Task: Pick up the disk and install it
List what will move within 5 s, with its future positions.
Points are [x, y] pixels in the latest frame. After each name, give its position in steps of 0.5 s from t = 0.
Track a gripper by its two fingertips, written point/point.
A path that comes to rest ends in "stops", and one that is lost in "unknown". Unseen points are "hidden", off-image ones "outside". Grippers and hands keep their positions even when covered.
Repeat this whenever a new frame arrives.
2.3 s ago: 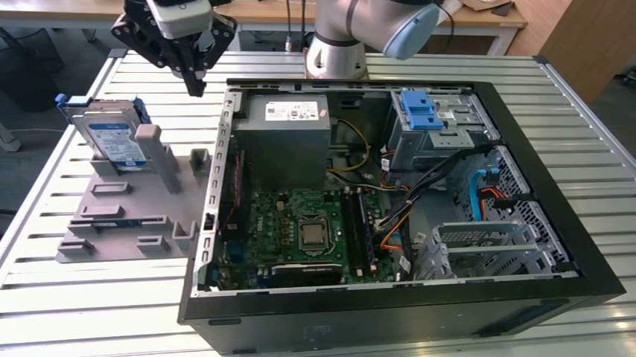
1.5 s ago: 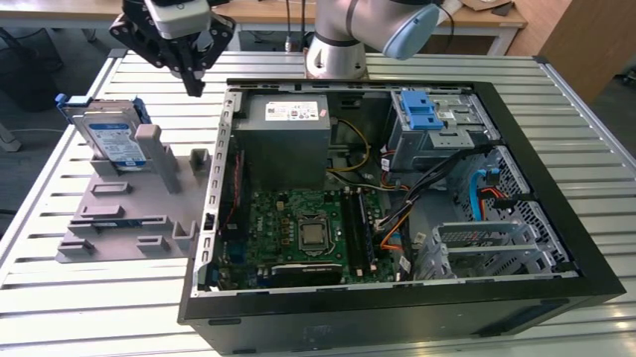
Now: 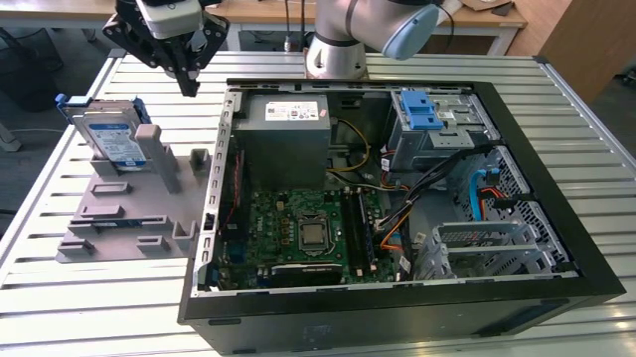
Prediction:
black robot gripper: [186, 95]/[192, 95] [184, 95]/[189, 95] [181, 95]/[187, 95] [179, 94]/[185, 94] [175, 93]/[181, 93] [172, 92]/[178, 92] [170, 92]/[176, 92] [168, 92]/[174, 92] [165, 91]/[171, 91] [162, 91]/[168, 91] [158, 90]/[164, 90]

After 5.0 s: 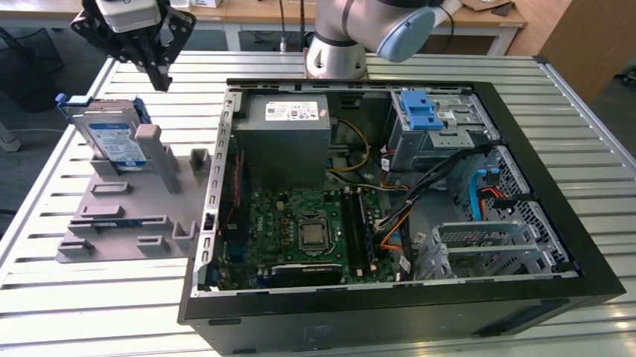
black robot gripper: [158, 90]/[164, 90] [147, 86]/[153, 87] [133, 84]/[139, 85] [116, 84]/[122, 85] [102, 86]/[108, 87] [90, 87]/[96, 88] [82, 88]/[88, 89] [73, 90]/[79, 91] [67, 91]/[72, 92] stops

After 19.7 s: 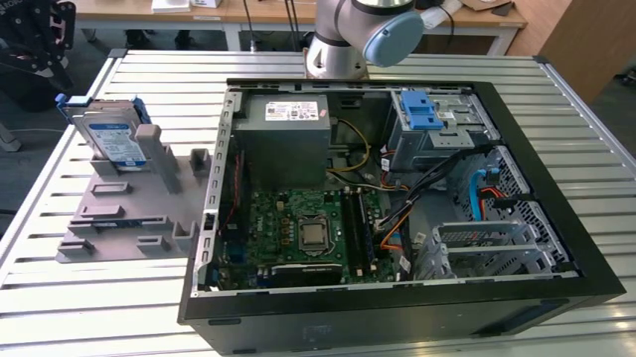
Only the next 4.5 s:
black robot gripper: [65, 90]/[70, 87] [65, 90]/[70, 87] [65, 90]/[70, 87] [66, 90]/[70, 87] [66, 91]/[70, 87] [68, 92]/[72, 88] [70, 93]/[74, 90] [70, 95]/[74, 91] [67, 100]/[76, 89] [64, 104]/[78, 87]

